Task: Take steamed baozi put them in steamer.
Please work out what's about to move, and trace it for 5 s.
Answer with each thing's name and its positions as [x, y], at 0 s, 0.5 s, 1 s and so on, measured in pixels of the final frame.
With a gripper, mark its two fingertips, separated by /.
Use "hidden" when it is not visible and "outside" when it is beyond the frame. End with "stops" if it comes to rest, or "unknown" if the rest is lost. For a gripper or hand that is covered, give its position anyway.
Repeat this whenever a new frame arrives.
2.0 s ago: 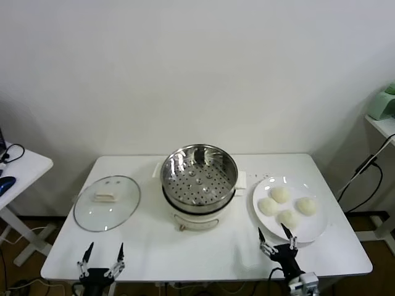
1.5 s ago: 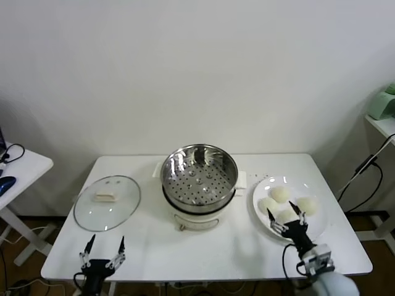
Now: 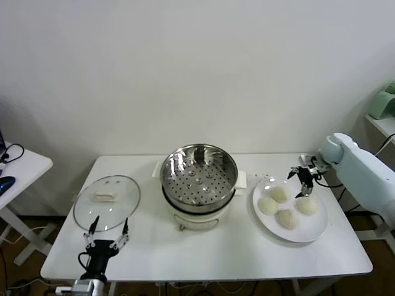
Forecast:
white steamed baozi: [280, 194] [279, 194] [279, 193] [279, 193] [265, 172] [248, 145] [229, 143] [211, 157] [201, 168] stops
robot's left gripper: [97, 218]/[125, 219] [95, 221]/[123, 222] [95, 223]/[122, 224] [94, 224]/[122, 225] [94, 224]/[122, 225] [96, 223]/[124, 224] [96, 225]/[123, 226] stops
robot's right gripper: [285, 181]/[292, 200] [276, 184]/[283, 202] [276, 187]/[283, 204] [276, 186]/[283, 202] [272, 164]/[281, 179] [240, 132]/[256, 145] [200, 148]/[220, 154] [195, 160]/[213, 164] [191, 167]/[210, 171] [191, 166]/[213, 170] [212, 153]/[233, 163]

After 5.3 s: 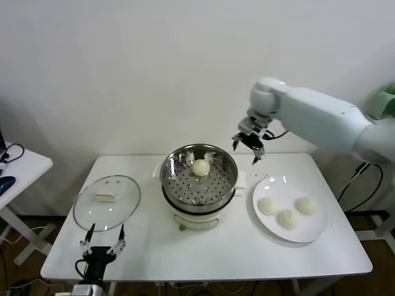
white steamed baozi: [267, 206] [267, 206] [267, 206] [267, 206] [267, 205] [266, 204] [263, 182] [240, 154] [201, 152] [188, 169] [184, 179]
robot's left gripper: [93, 226]/[121, 226] [92, 228]/[120, 227] [89, 232]/[117, 231] [90, 235]/[118, 233] [90, 236]/[118, 235] [90, 237]/[118, 235] [89, 237]/[117, 235] [94, 234]/[122, 233] [95, 233]/[123, 232] [97, 231]/[124, 231] [97, 235]/[125, 234]
robot's right gripper: [243, 153]/[259, 170] [272, 176]/[283, 195] [268, 196]/[278, 215] [265, 198]/[273, 217] [263, 198]/[271, 216] [264, 199]/[270, 214] [262, 176]/[266, 191] [238, 136]/[241, 152] [193, 150]/[197, 166] [179, 170]/[185, 186] [180, 174]/[187, 189]

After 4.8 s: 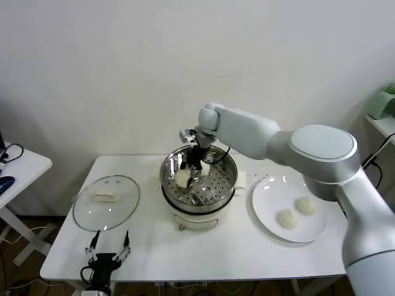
white steamed baozi: [288, 219] [288, 219] [288, 219] [288, 219] [288, 219] [288, 219] [288, 219] [287, 219] [287, 219] [287, 214] [280, 195]
robot's left gripper: [98, 233]/[125, 232] [97, 235]/[124, 234] [96, 235]/[124, 234] [96, 232]/[124, 231] [96, 232]/[123, 231] [93, 235]/[121, 234] [90, 240]/[119, 239] [89, 242]/[118, 240] [90, 241]/[118, 240] [91, 240]/[119, 239] [96, 239]/[124, 239]
robot's right gripper: [180, 173]/[187, 188] [180, 174]/[189, 191] [180, 172]/[189, 189] [202, 156]/[212, 175] [260, 157]/[271, 177] [292, 187]/[303, 209] [293, 205]/[304, 226] [284, 208]/[294, 229] [281, 211]/[291, 230] [281, 211]/[290, 228] [276, 182]/[289, 198]

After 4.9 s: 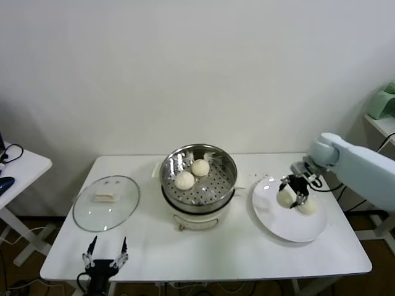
white steamed baozi: [286, 198] [254, 185] [222, 171] [202, 180] [199, 193] stops
robot's left gripper: [95, 238]/[123, 238] [101, 239]/[128, 240] [99, 238]/[127, 238] [98, 238]/[125, 239] [98, 239]/[126, 239] [98, 235]/[126, 236] [98, 235]/[126, 235] [98, 234]/[125, 235] [92, 236]/[120, 236] [91, 230]/[120, 230] [94, 229]/[122, 230]
robot's right gripper: [278, 191]/[289, 207] [254, 155]/[273, 165] [210, 159]/[231, 162] [189, 186]/[209, 186] [188, 197]/[208, 197] [190, 199]/[210, 199] [187, 197]/[211, 198] [190, 180]/[214, 182] [239, 148]/[259, 163] [295, 161]/[307, 182] [308, 185]/[317, 205]

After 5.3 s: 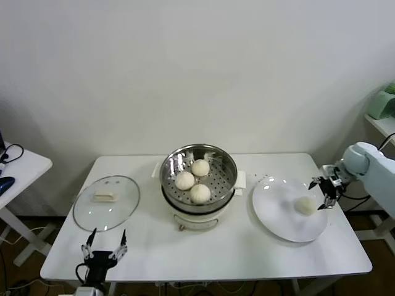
white steamed baozi: [307, 205] [305, 205] [307, 205] [303, 198] [277, 176] [241, 151] [221, 153] [211, 171] [214, 175] stops
robot's left gripper: [94, 230]/[122, 231] [95, 231]/[123, 232] [96, 231]/[124, 232] [96, 232]/[124, 233] [103, 227]/[131, 229] [117, 222]/[145, 224] [120, 217]/[148, 220] [119, 218]/[147, 221] [121, 219]/[148, 221] stops
robot's right gripper: [308, 190]/[317, 210] [301, 195]/[309, 215] [302, 199]/[309, 217] [301, 196]/[307, 212] [279, 160]/[280, 175] [241, 133]/[241, 147] [211, 149]/[212, 163] [208, 166]/[211, 181] [212, 171]/[215, 186] stops

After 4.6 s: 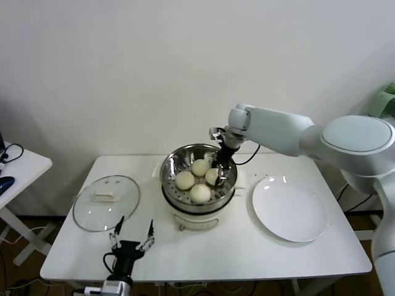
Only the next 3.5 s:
robot's left gripper: [122, 219]/[149, 221] [123, 218]/[151, 221] [123, 219]/[151, 222] [118, 218]/[145, 220] [107, 212]/[135, 213] [104, 207]/[132, 208] [97, 204]/[125, 203] [94, 205]/[123, 205]
robot's right gripper: [211, 172]/[215, 187] [212, 171]/[216, 188] [210, 164]/[214, 182] [220, 144]/[223, 163] [245, 139]/[242, 160] [249, 138]/[237, 157] [269, 144]/[249, 155] [280, 174]/[258, 179]

